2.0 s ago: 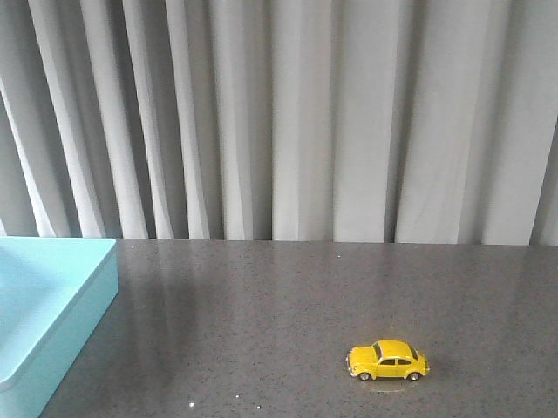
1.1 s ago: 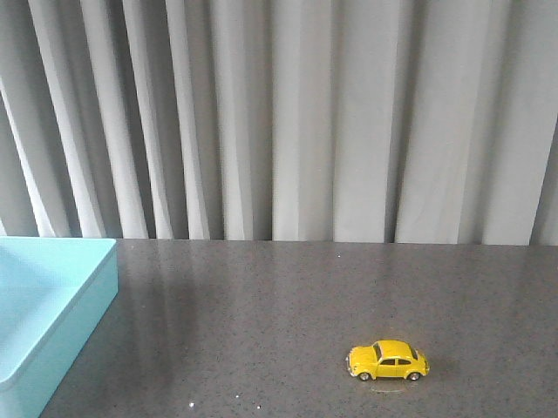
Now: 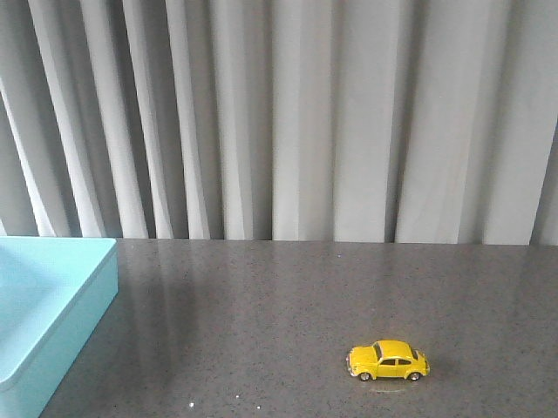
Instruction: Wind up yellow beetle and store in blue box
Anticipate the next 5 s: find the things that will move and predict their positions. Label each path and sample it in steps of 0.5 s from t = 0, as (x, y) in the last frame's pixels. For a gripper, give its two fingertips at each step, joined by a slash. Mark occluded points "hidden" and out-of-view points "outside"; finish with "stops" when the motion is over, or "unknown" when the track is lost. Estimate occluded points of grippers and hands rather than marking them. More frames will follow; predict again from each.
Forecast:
yellow toy beetle car: (388, 361) (388, 361) (388, 361) (388, 361) (388, 361) (388, 361) (387, 361) (384, 361) (421, 360) (481, 358) (464, 359)
robot's right gripper: outside outside outside outside (455, 352)/(503, 343) (391, 325)/(430, 325) (381, 348)/(419, 350) (374, 351)/(411, 354) (409, 353)/(447, 357) (483, 347)/(522, 358) (506, 322)/(547, 328)

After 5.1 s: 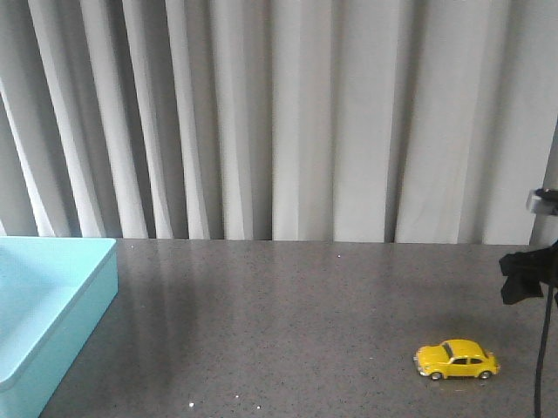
yellow toy beetle car: (457, 360) (272, 367) (127, 379) (127, 379) (127, 379) (131, 378) (131, 378) (128, 335) (78, 294) (1, 282) (14, 318)
robot's left gripper: outside outside outside (78, 344)/(103, 381) (125, 350)/(135, 387) (121, 361)/(125, 394) (131, 369)/(133, 397) (134, 350)/(138, 372) (43, 261)/(63, 271) outside/(1, 296) outside/(23, 330)
robot's right gripper: (512, 300)/(554, 305) (505, 295)/(555, 296) outside stops

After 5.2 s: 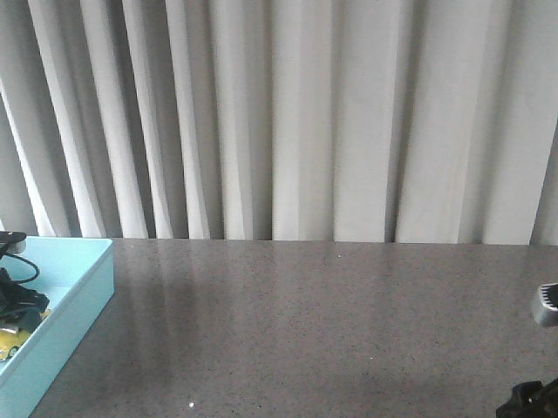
robot's left gripper: (1, 328)/(30, 329) outside/(28, 329) outside/(27, 322) outside/(26, 317) outside outside/(6, 408) outside outside outside outside outside

